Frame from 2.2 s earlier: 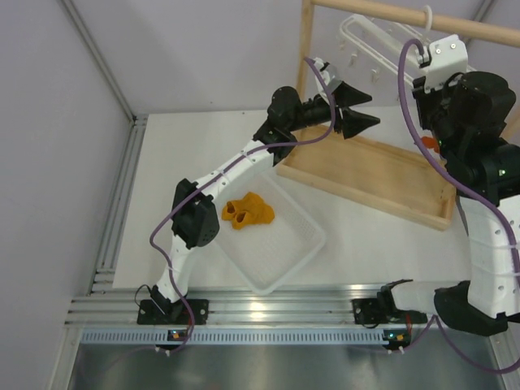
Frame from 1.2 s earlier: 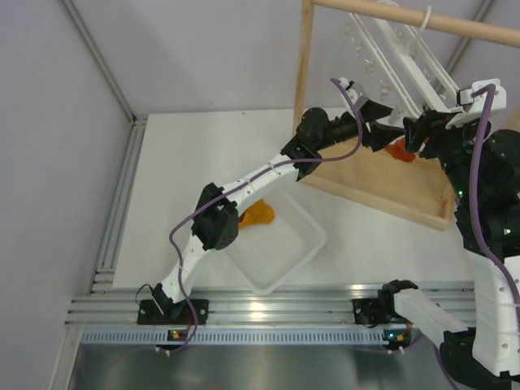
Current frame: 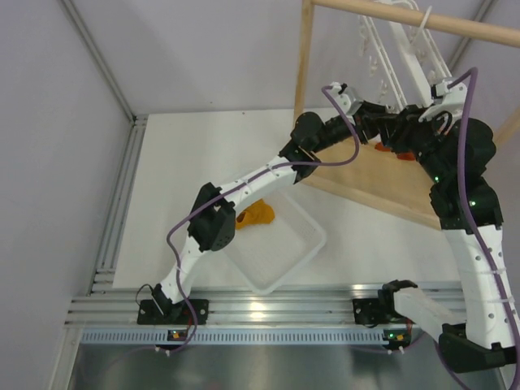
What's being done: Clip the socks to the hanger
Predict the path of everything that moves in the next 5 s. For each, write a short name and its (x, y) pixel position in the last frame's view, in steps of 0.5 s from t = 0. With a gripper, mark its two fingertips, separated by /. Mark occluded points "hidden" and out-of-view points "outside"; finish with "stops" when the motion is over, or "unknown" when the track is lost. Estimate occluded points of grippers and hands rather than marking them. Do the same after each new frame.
white clip hanger: (404, 60) (387, 55) (381, 55) (379, 56) (383, 58) (391, 60) (406, 63) (408, 62) (392, 60) stops
orange sock: (400, 149) (408, 154) (407, 152) (402, 144) (407, 139) (427, 133) (438, 122) (450, 105) (433, 115) (427, 119) (429, 116)
robot's left gripper: (396, 110)/(399, 114) (399, 114)/(401, 118) (399, 114)/(402, 118) (397, 112)/(399, 117) (400, 114)/(402, 119) (399, 116)/(404, 128) (380, 127)/(387, 145) (363, 114)/(374, 137) (360, 112)/(371, 134) (386, 95)/(397, 118) (380, 115)/(389, 135)
robot's right gripper: (379, 118)/(390, 116) (400, 116)/(422, 119) (395, 113)/(424, 117) (393, 112)/(417, 115) (383, 111)/(404, 111) (398, 108)/(401, 108) (434, 103)/(438, 103) (464, 91)/(467, 91) (446, 87)/(449, 87) (432, 87)/(434, 87) (429, 90)/(432, 90)

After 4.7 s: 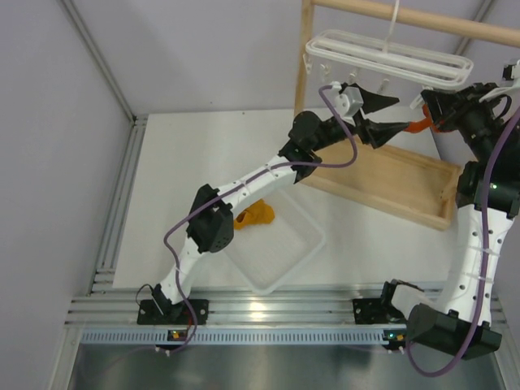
mustard yellow sock: (253, 215) (253, 215) (253, 215) (253, 215) (252, 215) (252, 214) (250, 213) (265, 200) (295, 177) (332, 155) (373, 136)
robot's left gripper: (398, 99)/(407, 122) (314, 133)/(324, 149) (239, 191)/(247, 200) (226, 221)/(237, 223) (226, 226)/(238, 224) (228, 224)/(239, 221) (226, 220)/(238, 217) (236, 217)/(236, 217) (262, 182)/(262, 182) (324, 147)/(324, 147) (362, 125)/(362, 125)
robot's right gripper: (427, 90)/(430, 90) (431, 89)/(433, 89) (431, 90)/(434, 90) (432, 92)/(435, 92) (433, 92)/(435, 92) (433, 93)/(436, 93) (433, 94)/(436, 94) (433, 94)/(435, 94) (431, 93)/(433, 93) (429, 90)/(431, 90) (413, 94)/(415, 93)

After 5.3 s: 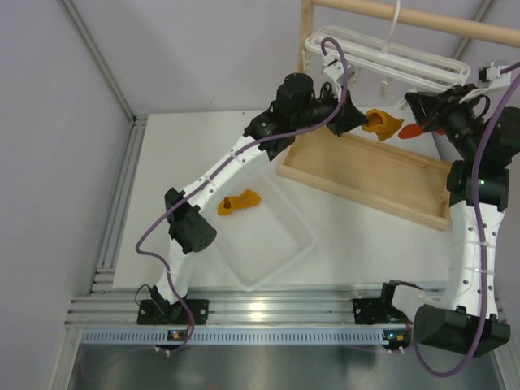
orange sock: (418, 126) (418, 128) (412, 128) (413, 129) (416, 129) (416, 130) (412, 131) (409, 132) (416, 126) (423, 121) (429, 116)
mustard yellow sock: (383, 124) (386, 129) (387, 124) (391, 125) (392, 125) (392, 126) (389, 127) (384, 128) (386, 123) (388, 119) (390, 115)
robot's left gripper: (368, 120)/(368, 120) (371, 124)/(371, 124) (375, 119)/(375, 119) (382, 115)/(382, 115) (384, 116)/(384, 116) (386, 115)/(386, 115) (385, 116)/(385, 116) (386, 114)/(386, 114) (371, 114)/(378, 120) (346, 97)/(361, 114) (345, 88)/(362, 107)
robot's right gripper: (408, 93)/(410, 93) (398, 94)/(400, 93) (396, 96)/(399, 95) (396, 97)/(399, 95) (395, 99)/(397, 98) (391, 103)/(394, 101) (391, 104)/(394, 102) (392, 105)/(396, 102) (385, 116)/(403, 105) (386, 122)/(415, 106) (382, 126)/(415, 109)

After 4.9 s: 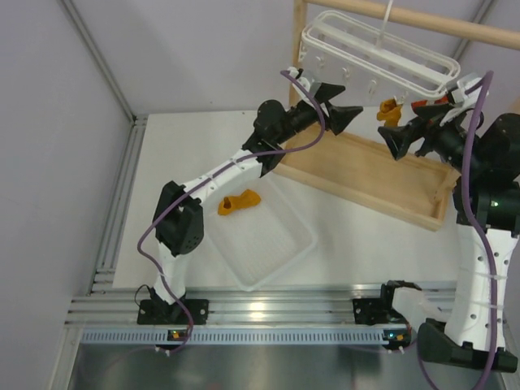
mustard yellow sock: (390, 115) (393, 118) (394, 116) (394, 115) (393, 115) (393, 115) (395, 115) (395, 115) (398, 115) stops
robot's left gripper: (345, 88)/(361, 107) (352, 75)/(368, 91) (358, 81)/(372, 94) (365, 79)/(381, 96) (364, 88)/(381, 102) (366, 90)/(381, 103) (368, 89)/(381, 100) (369, 87)/(379, 96) (372, 85)/(376, 89) (371, 89)/(374, 92) (373, 90)/(376, 94)
robot's right gripper: (381, 126)/(415, 108) (371, 120)/(396, 106) (367, 116)/(389, 104) (370, 116)/(394, 104) (370, 117)/(394, 104) (370, 119)/(393, 107) (362, 120)/(382, 110) (368, 111)/(388, 104) (366, 102)/(386, 97) (368, 93)/(386, 91) (365, 84)/(383, 83)

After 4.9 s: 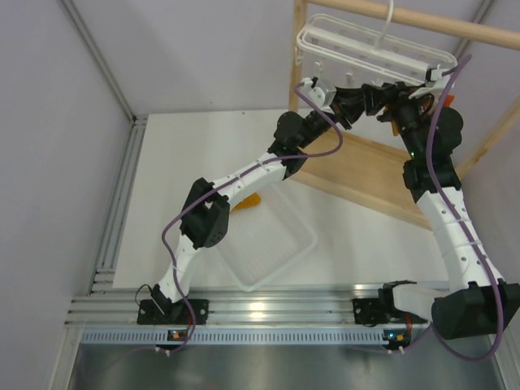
mustard yellow sock: (240, 202) (240, 202) (240, 202) (240, 202) (240, 202) (240, 202) (240, 199) (243, 196) (252, 185) (300, 143) (344, 127)
robot's left gripper: (373, 90)/(376, 94) (372, 90)/(375, 95) (327, 113)/(338, 126) (243, 148)/(253, 151) (220, 196)/(233, 199) (218, 212)/(230, 215) (220, 211)/(230, 212) (229, 205)/(230, 205) (246, 184)/(246, 184) (296, 136)/(296, 136) (339, 123)/(339, 123)
robot's right gripper: (365, 84)/(383, 84) (370, 80)/(374, 80) (373, 77)/(377, 77) (374, 78)/(378, 78) (374, 79)/(378, 79) (374, 79)/(378, 79) (375, 79)/(378, 79) (375, 79)/(379, 79) (375, 79)/(379, 79) (370, 82)/(374, 81) (368, 82)/(372, 81)

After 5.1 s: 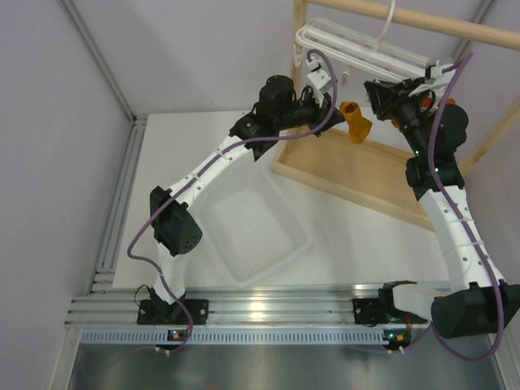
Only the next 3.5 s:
mustard yellow sock: (356, 122) (361, 120) (362, 118) (361, 116) (362, 115) (363, 110) (368, 107) (371, 102)
robot's left gripper: (345, 118)/(345, 118) (350, 116)/(350, 116) (351, 114)/(351, 114) (355, 111)/(355, 111) (358, 109)/(358, 109) (358, 107)/(359, 109) (338, 119)/(352, 135) (271, 123)/(294, 136)
robot's right gripper: (368, 82)/(372, 81) (367, 82)/(371, 82) (366, 82)/(370, 81) (366, 82)/(370, 81) (366, 82)/(370, 81) (351, 92)/(366, 88) (347, 100)/(373, 91) (360, 124)/(394, 109)

